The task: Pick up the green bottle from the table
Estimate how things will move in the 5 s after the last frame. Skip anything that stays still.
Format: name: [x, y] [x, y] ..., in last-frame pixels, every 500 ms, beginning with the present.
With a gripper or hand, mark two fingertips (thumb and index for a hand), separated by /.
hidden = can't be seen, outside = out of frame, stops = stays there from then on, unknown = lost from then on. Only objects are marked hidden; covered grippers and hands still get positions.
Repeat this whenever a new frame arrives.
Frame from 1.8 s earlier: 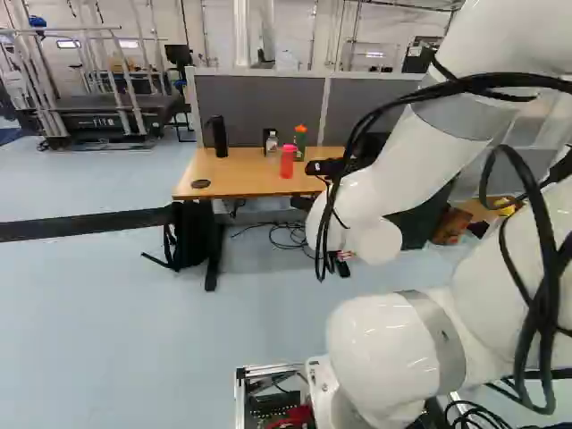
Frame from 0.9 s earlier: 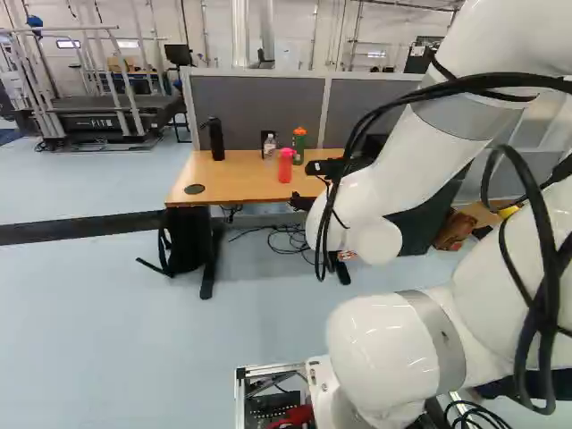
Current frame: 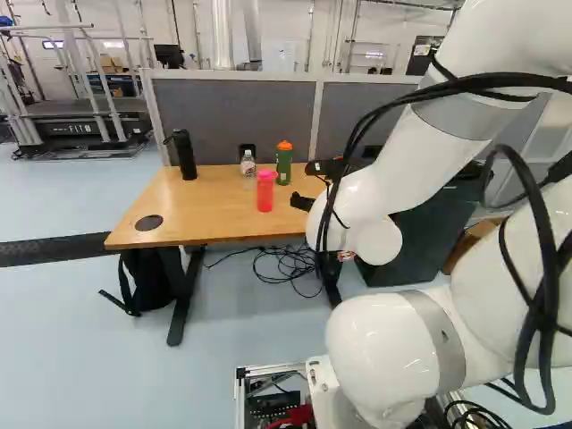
human hand: outside outside outside outside [564, 254]/[560, 273] [567, 256]/[563, 274] [568, 259]/[565, 277] [569, 263]/[567, 282] [570, 267]/[569, 286] [570, 269]/[570, 289] outside
robot's right gripper: [296, 194]/[335, 193] [298, 191]/[336, 190] [301, 184]/[337, 183] [292, 181]/[326, 175] [282, 180]/[311, 170] [275, 179]/[301, 166] [272, 172]/[298, 166] [268, 167]/[293, 161] [268, 165]/[288, 159] [270, 163]/[282, 160] [269, 159]/[281, 156]

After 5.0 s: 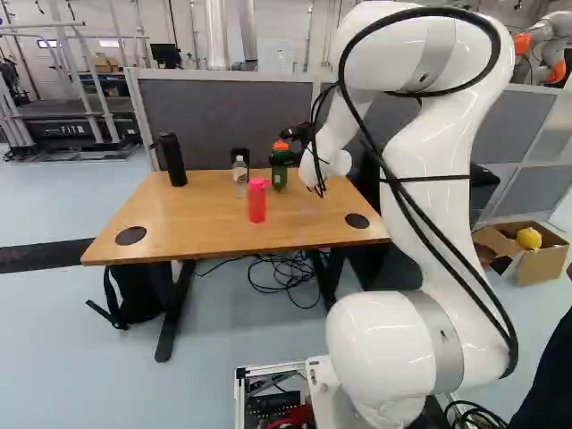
green bottle with orange cap: [280, 164] [281, 160] [287, 154] [295, 148] [305, 142] [307, 144] [307, 149] [307, 159] [309, 175] [312, 192] [314, 200]
robot's right gripper: [269, 159]/[281, 156] [270, 155]/[283, 151] [275, 149]/[289, 145] [283, 143]/[298, 139] [291, 136]/[307, 132] [295, 136]/[311, 132] [295, 141]/[311, 137] [295, 151]/[312, 148] [298, 167]/[315, 165] [301, 182]/[319, 181] [304, 191]/[322, 190]

